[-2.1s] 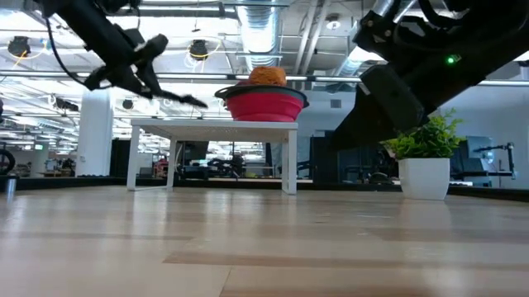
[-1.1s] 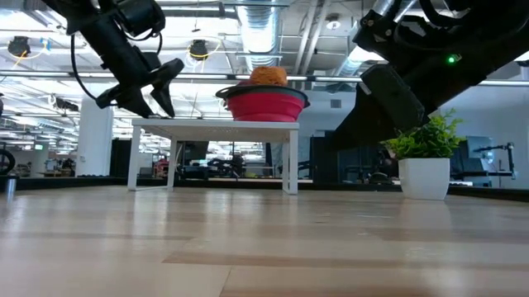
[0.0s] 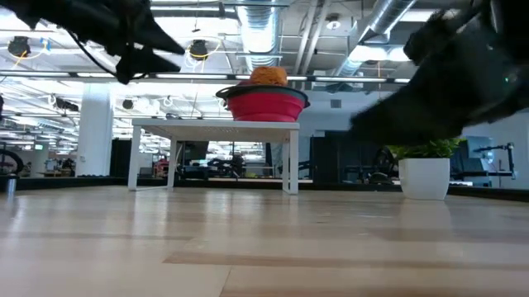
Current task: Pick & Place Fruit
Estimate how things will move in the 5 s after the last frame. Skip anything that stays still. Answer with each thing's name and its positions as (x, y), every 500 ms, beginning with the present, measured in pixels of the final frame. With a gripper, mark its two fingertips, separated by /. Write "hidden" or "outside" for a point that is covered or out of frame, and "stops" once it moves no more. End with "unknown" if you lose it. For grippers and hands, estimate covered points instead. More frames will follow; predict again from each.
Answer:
robot's left gripper: (180, 71)/(185, 56) (183, 56)/(182, 39) (180, 67)/(180, 50) (180, 66)/(181, 49) (180, 65)/(181, 48) (180, 65)/(181, 48) (180, 60)/(178, 44) (150, 43)/(150, 43) (133, 42)/(133, 42) (128, 50)/(128, 50) (129, 50)/(129, 50)
robot's right gripper: (347, 129)/(346, 142) (389, 59)/(371, 83) (420, 62)/(397, 84) (446, 52)/(421, 71) (445, 39)/(421, 59) (433, 56)/(412, 74) (431, 61)/(411, 77) stops

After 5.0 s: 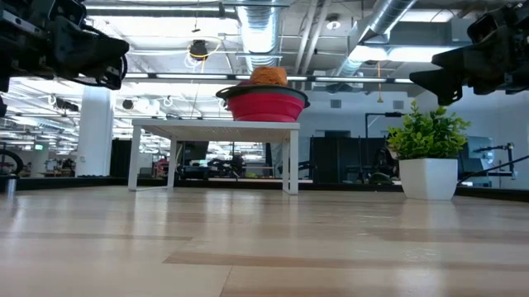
robot's left gripper: (129, 50)/(129, 50) (133, 45)/(133, 44) (135, 67)/(134, 67) (135, 69)/(135, 68) (136, 63)/(135, 62) (137, 62)/(136, 61) (137, 61)/(136, 60) stops
robot's right gripper: (431, 61)/(410, 78) (431, 61)/(410, 78) (431, 61)/(410, 78) (431, 61)/(410, 78) (431, 61)/(410, 78) (431, 62)/(410, 78) (436, 59)/(413, 77) (440, 59)/(418, 72) (429, 66)/(428, 66) stops

